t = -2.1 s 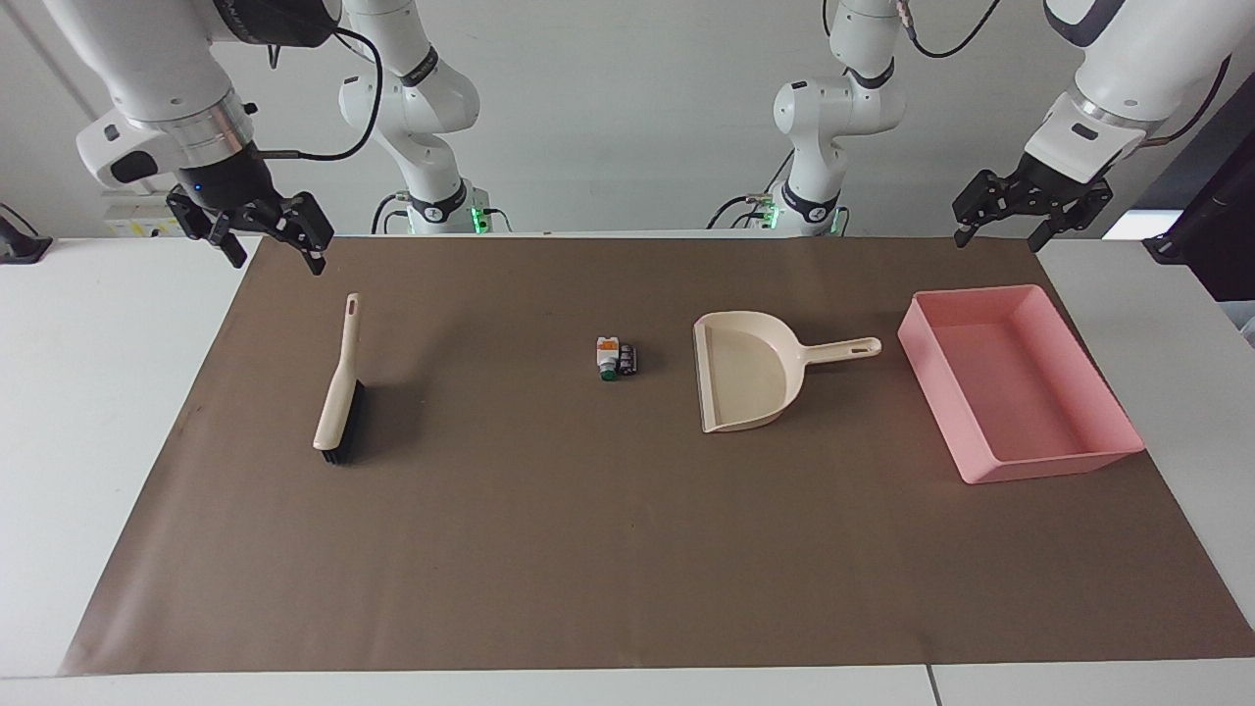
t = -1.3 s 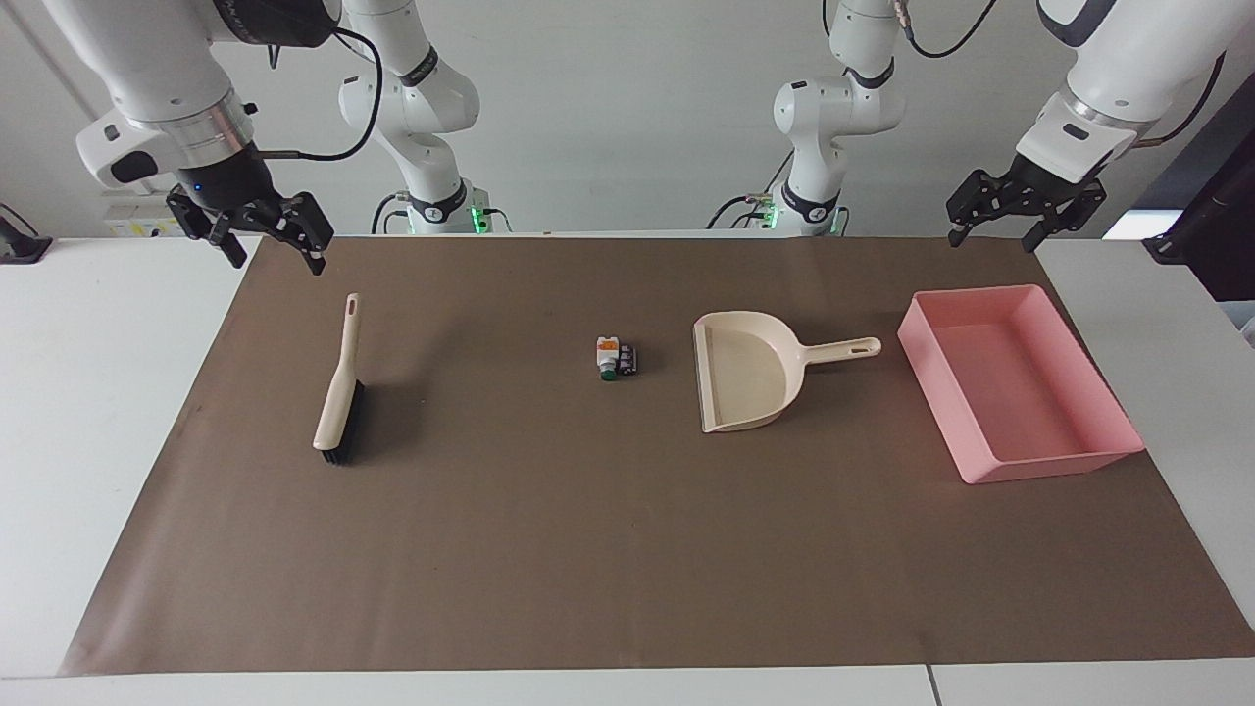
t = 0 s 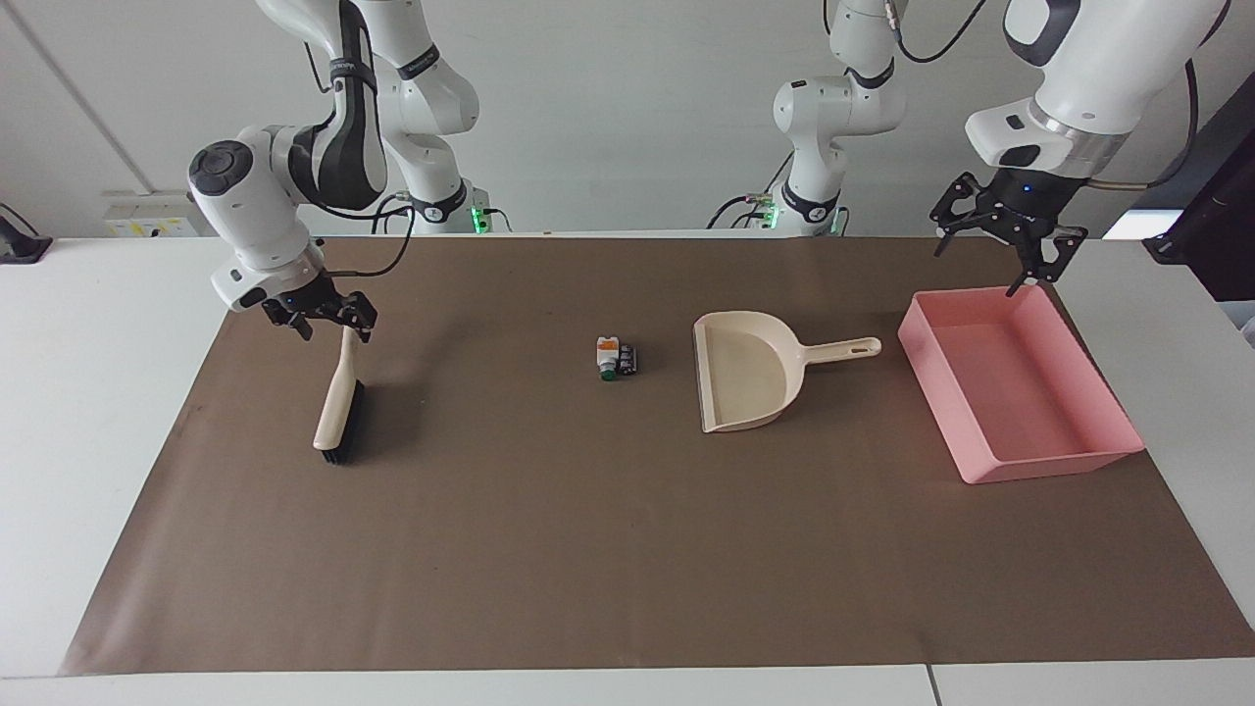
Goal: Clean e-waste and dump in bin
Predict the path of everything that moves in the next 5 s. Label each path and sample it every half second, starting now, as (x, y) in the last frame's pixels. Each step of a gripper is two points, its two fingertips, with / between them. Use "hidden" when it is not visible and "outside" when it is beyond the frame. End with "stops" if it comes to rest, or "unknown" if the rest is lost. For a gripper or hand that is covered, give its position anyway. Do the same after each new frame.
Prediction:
beige hand brush: (341, 386) (341, 386) (341, 386) (342, 387) (383, 380) (479, 360) (531, 336) (554, 323) (582, 332) (636, 337) (676, 342)
beige dustpan: (761, 367) (761, 367) (761, 367) (761, 367) (761, 367) (761, 367) (760, 366) (770, 360) (757, 357) (727, 361) (728, 364)
grey and green push-button switch: (608, 357) (608, 357) (608, 357) (608, 357) (608, 357) (608, 357) (608, 357) (608, 357) (614, 358) (656, 362) (696, 368)
small black electronic component: (627, 359) (627, 359) (627, 359) (627, 359) (627, 359) (627, 359) (627, 359) (627, 359) (633, 358) (674, 355) (712, 355)
robot's left gripper: (947, 252)/(1014, 288) (890, 274)/(925, 319) (847, 310)/(868, 353) (822, 324)/(837, 366) (815, 330)/(828, 369) (811, 335)/(824, 371) (813, 347)/(819, 364) (833, 343)/(838, 357) (811, 335)/(816, 350) (777, 338)/(781, 352) (780, 342)/(784, 356)
robot's right gripper: (311, 337)/(364, 339) (323, 342)/(373, 342) (325, 343)/(372, 343) (346, 346)/(361, 345) (384, 343)/(398, 343) (492, 315)/(505, 317) (537, 288)/(550, 290) (553, 277)/(566, 278) (580, 288)/(593, 289) (630, 301)/(643, 300) (674, 299)/(687, 297)

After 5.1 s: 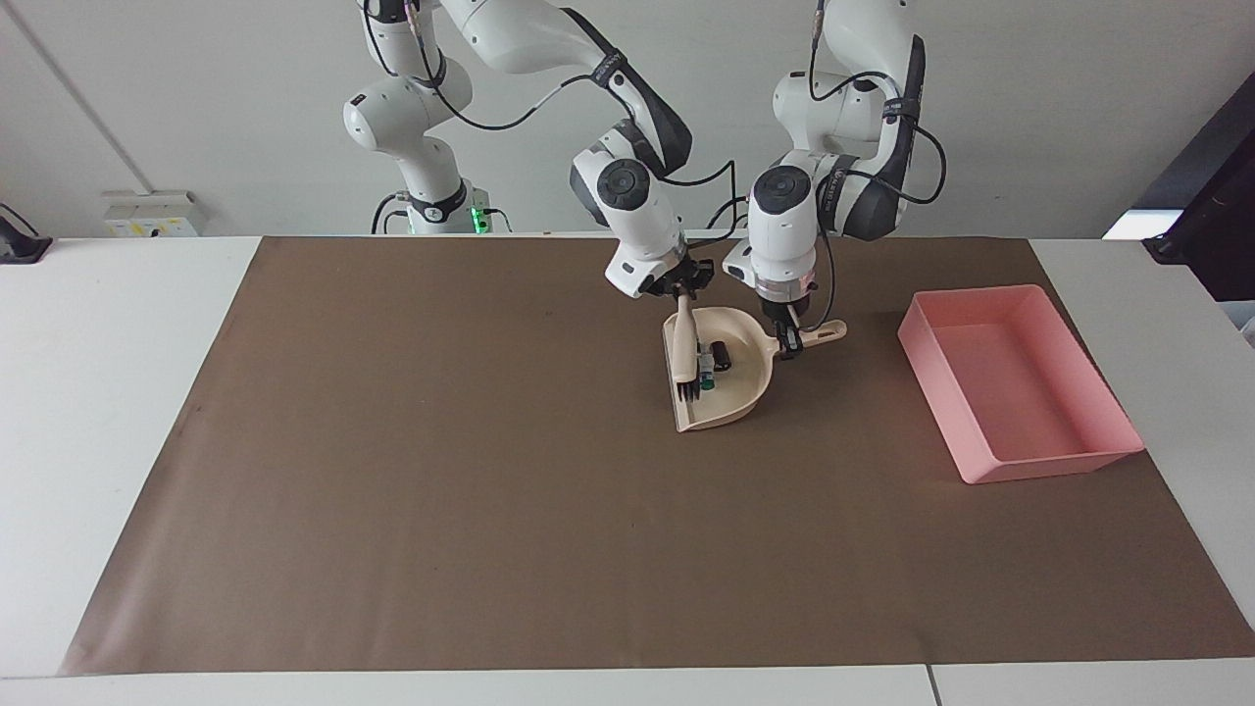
beige hand brush: (684, 343) (684, 336) (614, 313) (474, 350) (350, 361) (328, 367) (322, 373) stops
beige dustpan: (730, 365) (740, 371) (760, 368) (840, 358) (974, 345) (1067, 334) (1083, 339) (1092, 343) (1104, 308) (1007, 314) (872, 335)
grey and green push-button switch: (704, 369) (712, 374) (733, 370) (814, 357) (946, 343) (1039, 330) hidden hidden hidden hidden hidden
small black electronic component: (720, 355) (755, 361) (770, 358) (857, 346) (985, 335) (1083, 322) (1042, 345) (973, 374) (965, 382) hidden (976, 376)
robot's left gripper: (784, 345)/(788, 359) (795, 356)/(799, 369) (814, 355)/(819, 370) (902, 342)/(910, 357) (1052, 324)/(1064, 339) (1146, 309)/(1158, 324) (1168, 315)/(1177, 331) (1176, 313)/(1184, 329) (1194, 268)/(1203, 285) (1090, 289)/(1096, 306) (934, 317)/(937, 333)
robot's right gripper: (680, 299)/(693, 297) (679, 292)/(693, 290) (613, 264)/(627, 264) (475, 299)/(491, 299) (341, 306)/(357, 305) (331, 322)/(346, 321) (315, 329)/(330, 328) (323, 333)/(336, 332) (326, 336)/(340, 335) (310, 338)/(355, 335) (285, 342)/(348, 337)

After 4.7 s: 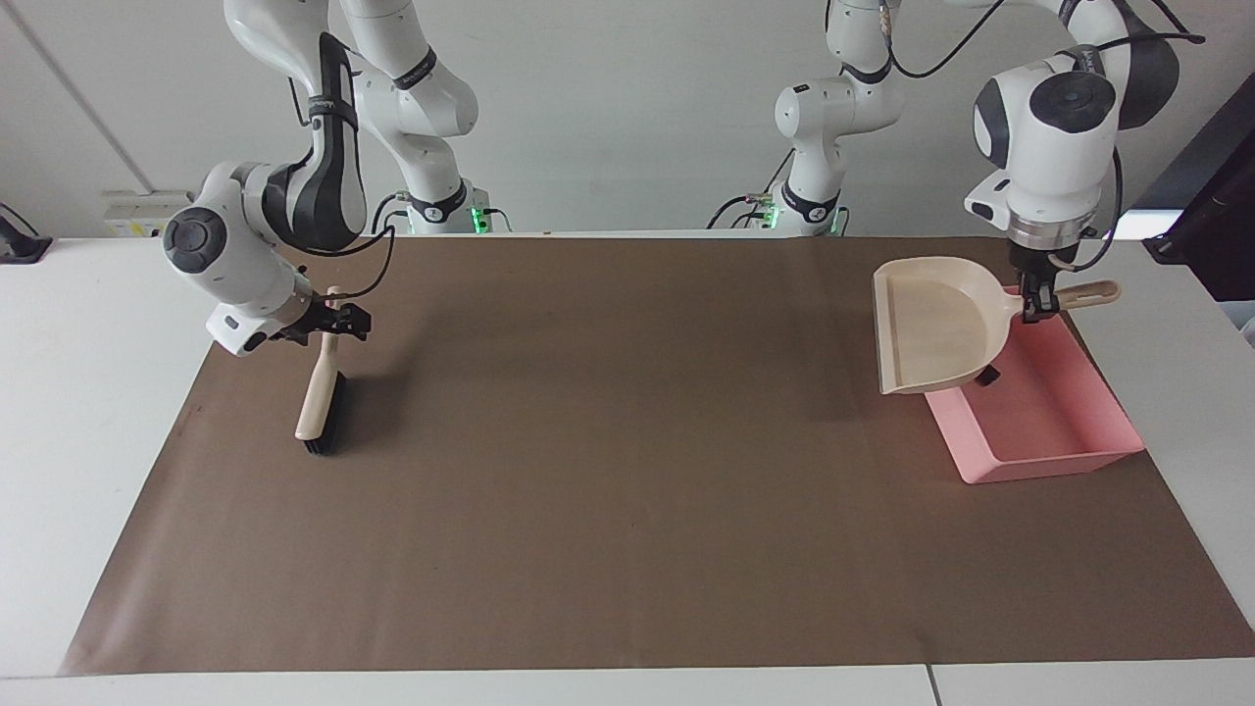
beige dustpan: (955, 322) (823, 344) (766, 363) stops
robot's left gripper: (1032, 302)/(1036, 318) (884, 331)/(887, 346) (821, 354)/(824, 368) (818, 349)/(822, 373) (828, 320)/(856, 355) (864, 329)/(922, 334) (927, 300)/(989, 297) (958, 235)/(1026, 233) (970, 240)/(1037, 237) (991, 235)/(1057, 232) (997, 233)/(1062, 231)
robot's right gripper: (307, 341)/(361, 336) (256, 338)/(325, 335) (205, 272)/(279, 283) (217, 246)/(287, 260) (231, 247)/(299, 259) (246, 251)/(312, 262) stops

